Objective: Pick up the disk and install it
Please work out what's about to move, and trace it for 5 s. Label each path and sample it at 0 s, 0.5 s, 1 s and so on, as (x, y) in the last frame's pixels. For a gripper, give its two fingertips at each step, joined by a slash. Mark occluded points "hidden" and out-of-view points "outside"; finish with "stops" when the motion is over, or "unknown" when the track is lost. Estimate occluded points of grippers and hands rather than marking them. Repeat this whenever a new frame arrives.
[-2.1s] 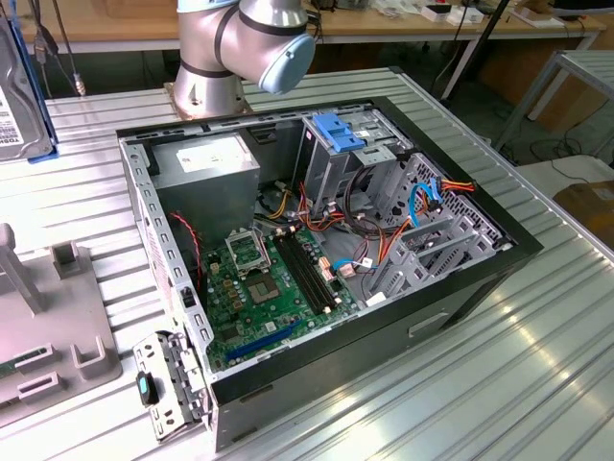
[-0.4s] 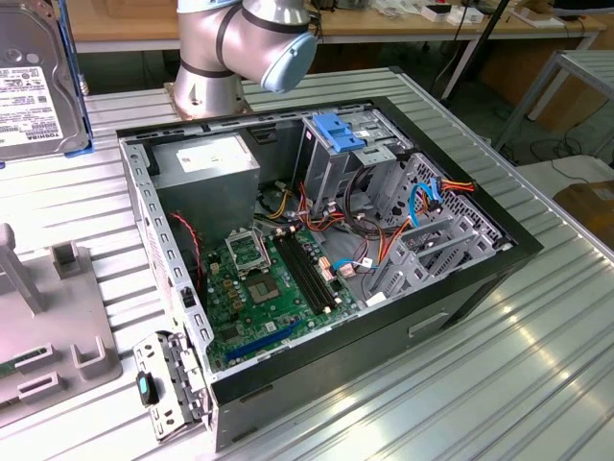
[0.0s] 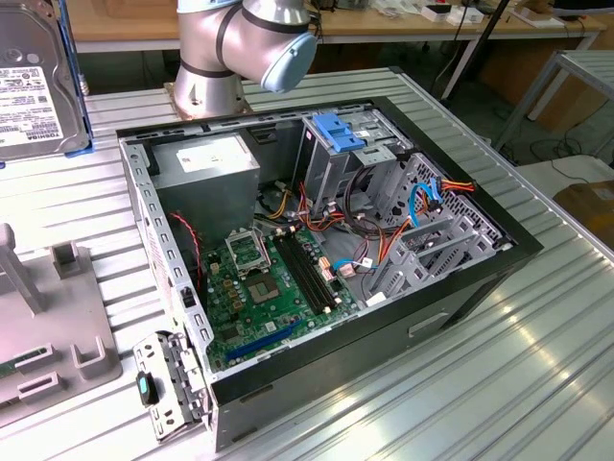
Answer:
hard disk in blue caddy: (14, 82) (40, 80) (64, 77) (88, 75) (101, 74) (114, 73) (127, 71) (139, 70) (148, 70) (155, 69) (164, 69)
gripper: outside outside (23, 21)/(28, 37) (49, 20)/(55, 36) (65, 20)/(72, 35) (80, 19)/(86, 34) (92, 19)/(100, 34) (107, 18)/(115, 33) (116, 18)/(124, 33) (123, 18)/(131, 32) (129, 18)/(137, 32)

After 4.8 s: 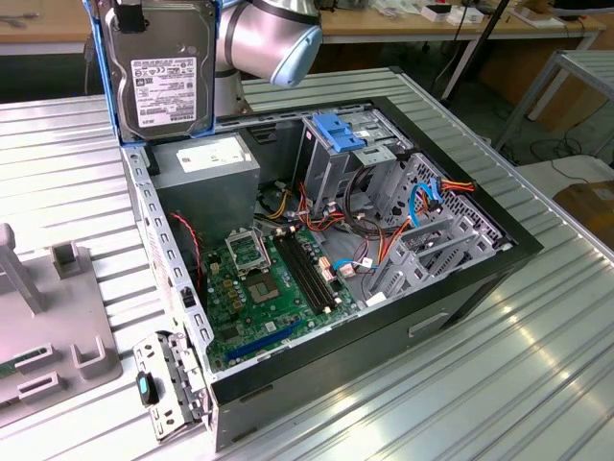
hard disk in blue caddy: (159, 69) (172, 68) (185, 67) (198, 66) (211, 65) (231, 65) (251, 65) (271, 65) (291, 65) (315, 64) (344, 62)
gripper: (127, 18)/(135, 32) (135, 18)/(144, 32) (156, 17)/(165, 31) (171, 17)/(180, 30) (186, 16)/(196, 30) (222, 15)/(233, 28) (241, 17)/(252, 30) (249, 25)/(261, 38) (271, 25)/(283, 38) (306, 24)/(319, 36) (329, 23)/(342, 35)

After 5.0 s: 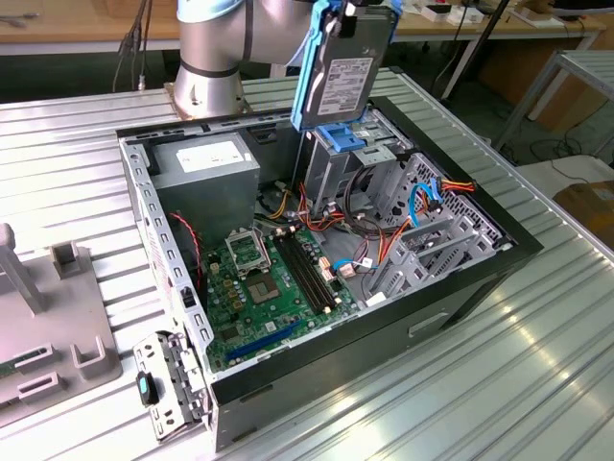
hard disk in blue caddy: (344, 62) (364, 61) (378, 60) (382, 60) (388, 66) (395, 72) (403, 80) (410, 88) (417, 95) (425, 102) (436, 114)
gripper: (329, 23)/(342, 35) (358, 23)/(372, 34) (371, 22)/(385, 33) (372, 23)/(386, 34) (380, 29)/(394, 40) (386, 34)/(400, 46) (395, 42)/(410, 54) (401, 47)/(416, 59) (409, 54)/(425, 66) (419, 62)/(436, 75) (433, 73)/(451, 87)

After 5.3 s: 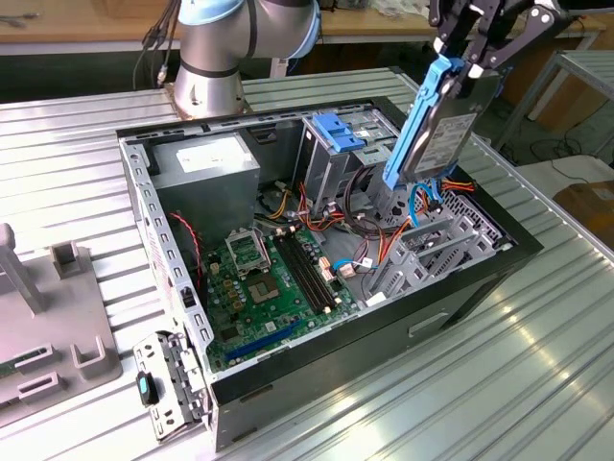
hard disk in blue caddy: (443, 122) (450, 130) (456, 137) (463, 145) (469, 153) (472, 156) (472, 156) (473, 156) (472, 158) (471, 161) (468, 168)
gripper: (441, 80)/(459, 94) (465, 99)/(484, 115) (471, 105)/(492, 121) (475, 108)/(495, 124) (475, 108)/(496, 124) (475, 108)/(496, 125) (475, 109)/(496, 125) (476, 110)/(497, 126) (476, 110)/(497, 126) (473, 117)/(493, 134) (471, 123)/(491, 139)

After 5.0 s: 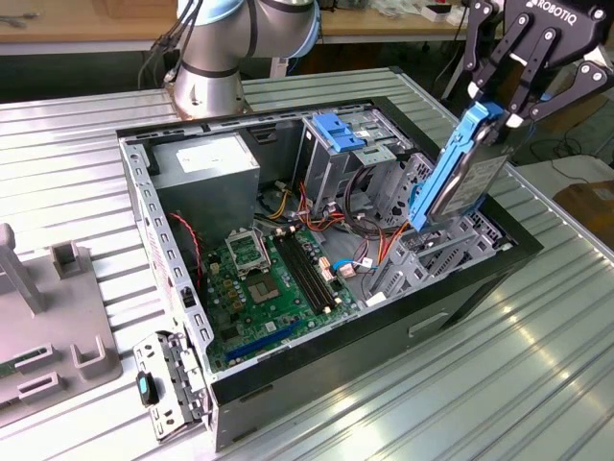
hard disk in blue caddy: (468, 168) (466, 176) (464, 182) (463, 184) (462, 186) (461, 189) (460, 191) stops
gripper: (471, 123)/(491, 139) (470, 130)/(490, 146) (467, 139)/(486, 155) (465, 143)/(483, 159) (463, 146)/(481, 162) (465, 145)/(484, 161) (468, 147)/(487, 163) (467, 147)/(485, 164) stops

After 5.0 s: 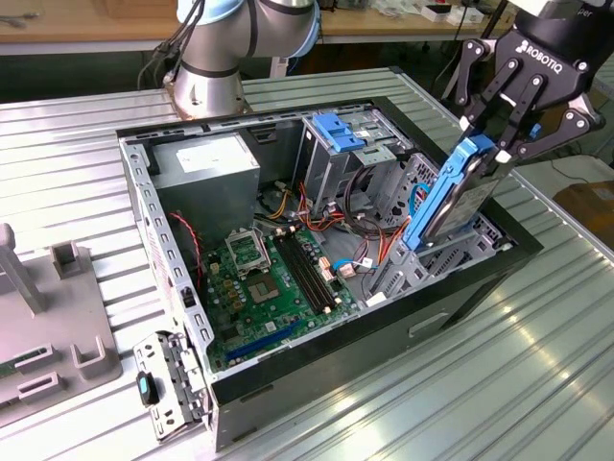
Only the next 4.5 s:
hard disk in blue caddy: (459, 195) (458, 200) (456, 205) (453, 210) (450, 214) (447, 220) (442, 227) (441, 230) (429, 249) (422, 260)
gripper: (465, 151)/(484, 168) (463, 161)/(482, 178) (463, 162)/(482, 179) (462, 163)/(480, 180) (455, 174)/(472, 191) (451, 183)/(468, 200) (446, 194)/(463, 211) stops

